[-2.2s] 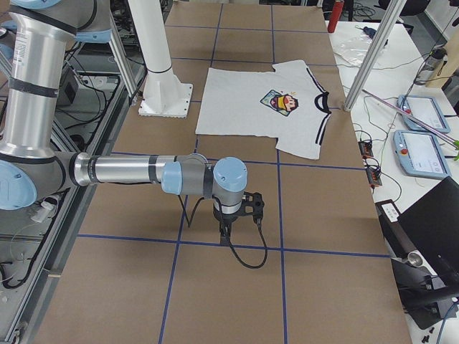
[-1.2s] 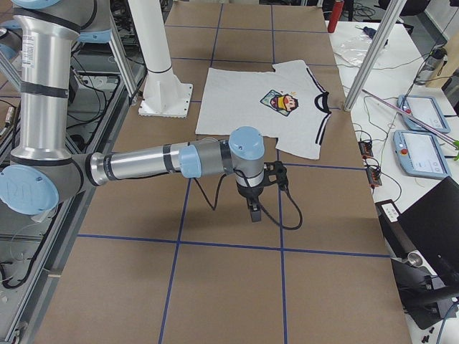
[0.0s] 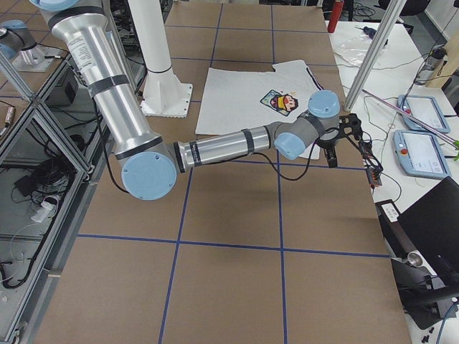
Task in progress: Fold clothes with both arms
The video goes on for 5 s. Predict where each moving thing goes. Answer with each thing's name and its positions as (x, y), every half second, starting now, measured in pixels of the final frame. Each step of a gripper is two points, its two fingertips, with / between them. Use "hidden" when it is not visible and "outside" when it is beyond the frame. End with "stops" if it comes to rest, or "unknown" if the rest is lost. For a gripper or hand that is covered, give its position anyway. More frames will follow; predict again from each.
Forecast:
robot's right gripper: (326, 144)/(331, 164) (328, 135)/(330, 152) (321, 141)/(321, 155) (318, 148)/(318, 161) (316, 152)/(316, 161) (316, 157)/(316, 158) (314, 154)/(314, 155) (315, 137)/(315, 137) (319, 125)/(319, 125) (319, 122)/(319, 122) (321, 110)/(321, 115)

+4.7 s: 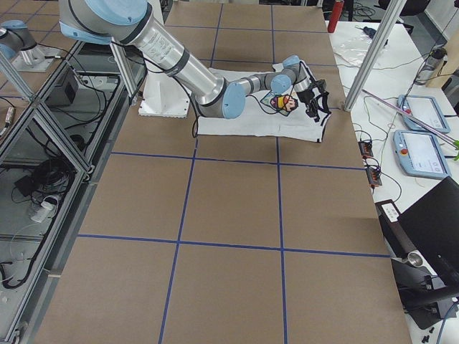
robot's left gripper: outside (295, 0)/(290, 7) (298, 26)/(296, 30) (301, 48)/(302, 51) (298, 59)/(299, 62) stops
robot's right gripper: (318, 120)/(318, 121) (325, 98)/(326, 107) (321, 100)/(325, 114) (314, 111)/(319, 127) (313, 115)/(318, 131) (313, 116)/(318, 132) stops

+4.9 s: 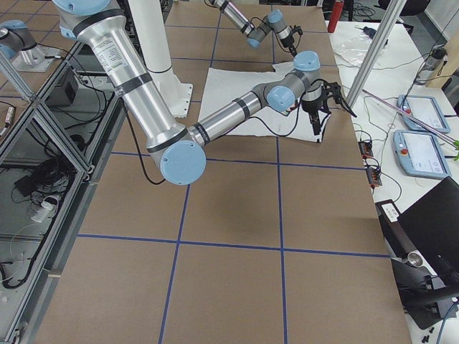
robot's left gripper: (298, 62)/(298, 63) (298, 62)/(299, 63) (298, 62)/(298, 62) (302, 61)/(302, 61) (304, 74)/(304, 74) (304, 84)/(304, 84) (296, 73)/(297, 79) (274, 53)/(273, 58) (243, 56)/(243, 60) (218, 66)/(219, 69) (212, 70)/(212, 73)
robot's right gripper: (312, 118)/(317, 134) (312, 119)/(316, 135) (312, 119)/(316, 135) (312, 119)/(316, 135) (312, 119)/(316, 135) (312, 120)/(316, 136) (310, 115)/(312, 131) (273, 101)/(271, 117) (226, 103)/(220, 118) (211, 102)/(204, 117) (210, 102)/(203, 117)

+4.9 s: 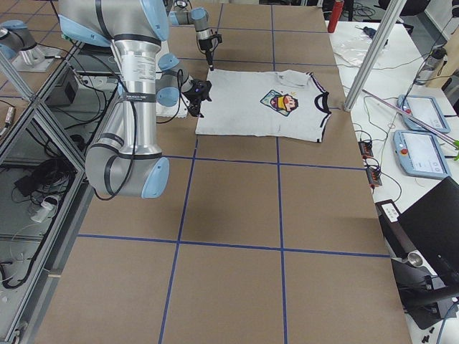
robot's right gripper: (210, 102)/(203, 117) (210, 102)/(203, 117) (210, 102)/(203, 117) (211, 101)/(204, 116) (210, 103)/(204, 118) (208, 112)/(200, 124) (202, 121)/(195, 130) (199, 125)/(192, 134) (198, 125)/(191, 133) (200, 128)/(194, 136) (200, 129)/(196, 135)

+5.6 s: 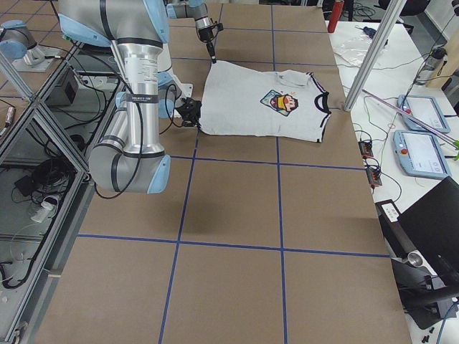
white cartoon-print T-shirt: (261, 102) (256, 99) (253, 99) (258, 101) (266, 103) (270, 105) stops
robot's left gripper: (215, 64)/(215, 64) (211, 54)/(211, 54) (210, 41)/(210, 41) (248, 56)/(248, 56) (277, 56)/(277, 56) (288, 68)/(288, 68) (291, 72)/(291, 72) (292, 71)/(292, 71) (294, 59)/(293, 66) (274, 59)/(271, 64) (257, 70)/(254, 74)
robot's right gripper: (200, 127)/(200, 127) (195, 110)/(195, 111) (197, 89)/(196, 89) (231, 93)/(231, 94) (268, 110)/(268, 110) (285, 120)/(285, 120) (294, 129)/(294, 129) (296, 128)/(294, 130) (298, 119)/(293, 130) (297, 116)/(292, 128) (297, 115)/(292, 127)

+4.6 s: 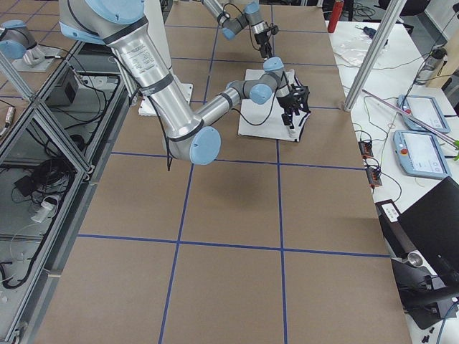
white cartoon-print T-shirt: (273, 105) (273, 105) (273, 105) (273, 104) (273, 102) (273, 99) (277, 94) (284, 84) (288, 79) stops
robot's left gripper: (271, 60)/(267, 65) (255, 70)/(253, 74) (251, 70)/(250, 73) (250, 71)/(248, 73) (248, 73)/(247, 74) (249, 71)/(249, 71) (279, 51)/(279, 51) (310, 50)/(310, 50) (314, 47)/(313, 50) (312, 42)/(308, 50) (311, 42)/(308, 50)
robot's right gripper: (297, 116)/(292, 128) (297, 115)/(292, 127) (297, 114)/(292, 127) (297, 115)/(292, 127) (297, 116)/(292, 128) (296, 115)/(291, 127) (295, 114)/(291, 127) (293, 112)/(288, 125) (294, 105)/(289, 118) (301, 92)/(295, 104) (296, 94)/(290, 105)

